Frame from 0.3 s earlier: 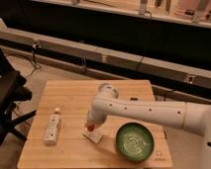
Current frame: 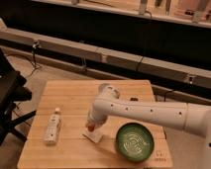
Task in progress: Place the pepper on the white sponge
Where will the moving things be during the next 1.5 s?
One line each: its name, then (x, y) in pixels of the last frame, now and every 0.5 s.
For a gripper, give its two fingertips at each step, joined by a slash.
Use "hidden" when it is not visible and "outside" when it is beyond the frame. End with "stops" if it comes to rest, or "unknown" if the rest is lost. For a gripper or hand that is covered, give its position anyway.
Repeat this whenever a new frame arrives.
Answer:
robot's right gripper: (93, 127)/(92, 127) (96, 128)/(89, 127) (98, 128)/(88, 127) (100, 129)/(86, 127)

